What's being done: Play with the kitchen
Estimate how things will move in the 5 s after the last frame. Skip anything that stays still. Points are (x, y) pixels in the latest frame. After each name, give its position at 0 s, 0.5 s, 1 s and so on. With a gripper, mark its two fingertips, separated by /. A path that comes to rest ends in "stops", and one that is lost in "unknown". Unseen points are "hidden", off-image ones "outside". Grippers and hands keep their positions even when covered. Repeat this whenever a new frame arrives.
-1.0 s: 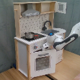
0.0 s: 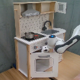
white oven door with window and gray handle: (44, 65) (45, 66) (45, 67) (45, 68) (45, 69) (44, 70) (44, 70) stops
gripper: (49, 58)/(49, 58) (49, 59)/(49, 59) (50, 60)/(50, 60) (51, 61)/(51, 61) (53, 63)/(53, 63) (54, 63)/(54, 63) (55, 64)/(55, 64) (53, 64)/(57, 66) (51, 62)/(58, 65) (51, 59)/(58, 63) (52, 56)/(59, 60)

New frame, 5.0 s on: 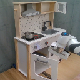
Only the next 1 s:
gripper: (52, 56)/(59, 60) (53, 54)/(60, 58) (54, 52)/(61, 55)

